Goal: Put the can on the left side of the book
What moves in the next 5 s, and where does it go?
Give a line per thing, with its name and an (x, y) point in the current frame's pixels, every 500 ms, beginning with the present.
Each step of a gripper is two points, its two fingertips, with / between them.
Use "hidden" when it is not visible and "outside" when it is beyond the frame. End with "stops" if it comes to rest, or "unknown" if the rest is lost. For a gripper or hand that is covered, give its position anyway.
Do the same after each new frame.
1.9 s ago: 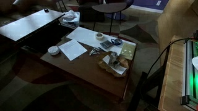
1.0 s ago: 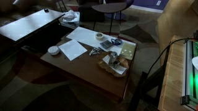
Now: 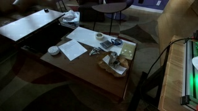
gripper: outside/(141, 3) (135, 22)/(130, 26) (130, 25)/(126, 30) (121, 33)/(116, 38) (118, 46)/(114, 50) (117, 46)/(112, 51) (117, 51)/(112, 56) (117, 52)/(111, 57) (117, 52)/(111, 57) (117, 54)/(113, 57) (116, 52)/(112, 55)

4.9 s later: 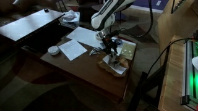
silver can: (112, 59) (109, 50) (111, 45) (114, 43) (118, 41) (119, 41) (118, 43) (119, 44) stops
gripper: (117, 53)/(113, 57) (113, 46)/(109, 49) (115, 43)/(110, 45) (121, 40)/(116, 42) (124, 38)/(118, 40) (125, 36)/(120, 39) (124, 38)/(120, 40) (124, 40)/(119, 42) stops

